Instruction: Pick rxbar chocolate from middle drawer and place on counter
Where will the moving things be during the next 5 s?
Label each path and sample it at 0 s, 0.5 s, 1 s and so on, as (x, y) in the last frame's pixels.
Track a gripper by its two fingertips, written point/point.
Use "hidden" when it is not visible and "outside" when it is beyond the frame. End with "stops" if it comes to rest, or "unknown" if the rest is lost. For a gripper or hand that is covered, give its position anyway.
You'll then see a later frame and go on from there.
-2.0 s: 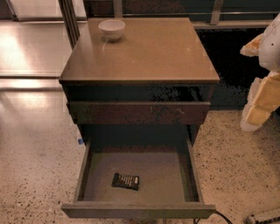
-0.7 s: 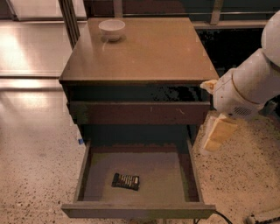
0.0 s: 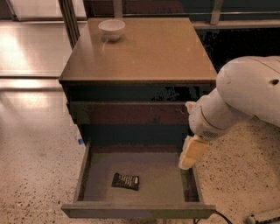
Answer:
robot gripper: (186, 104)/(183, 168) (176, 108)/(175, 170) (166, 112)/(168, 172) (159, 115)/(163, 173) (154, 119)/(158, 175) (146, 125)/(150, 180) (139, 133)/(141, 187) (137, 137)/(137, 190) (138, 137)/(136, 190) (137, 139)/(135, 192) (135, 141)/(134, 192)

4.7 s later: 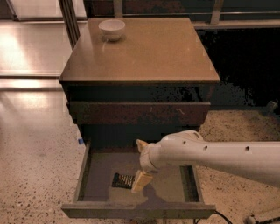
robot gripper: (137, 140)/(134, 192) (134, 142)/(134, 192) (132, 144)/(132, 193) (129, 147)/(130, 195) (128, 151)/(128, 199) (126, 152)/(126, 198) (124, 153)/(123, 198) (122, 156)/(122, 200) (123, 158)/(122, 201) (123, 160)/(123, 202) (124, 163)/(124, 203)

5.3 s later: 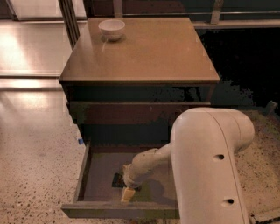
black rxbar chocolate bar: (126, 182) (126, 182) (126, 182) (126, 182) (126, 182) (127, 183) (127, 183) (125, 175) (123, 164) (121, 151) (119, 138)
robot gripper: (124, 165)/(124, 204) (124, 166)/(124, 205) (123, 167)/(124, 205) (120, 168)/(120, 200) (119, 169)/(118, 199) (118, 176)/(119, 192) (118, 176)/(119, 192) (115, 169)/(116, 184) (111, 158)/(113, 173) (108, 146)/(110, 160) (105, 133)/(107, 148)

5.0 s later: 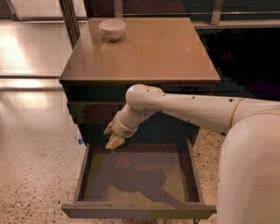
black rxbar chocolate bar: (119, 138) (124, 128) (128, 122) (122, 110) (116, 91) (113, 78) (113, 77) (117, 71) (131, 72) stops
robot gripper: (105, 133)/(107, 148) (110, 124)/(111, 138) (113, 117)/(115, 132) (107, 106)/(109, 121) (101, 86)/(103, 102) (98, 70)/(101, 89) (98, 69)/(101, 87) (102, 64)/(106, 80) (117, 67)/(121, 80) (118, 69)/(122, 82) (118, 69)/(122, 82)

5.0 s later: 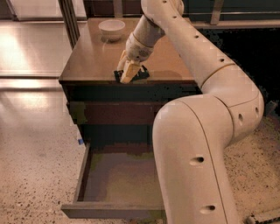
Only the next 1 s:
robot gripper: (118, 69)/(122, 82) (118, 65)/(125, 84) (118, 53)/(131, 91)

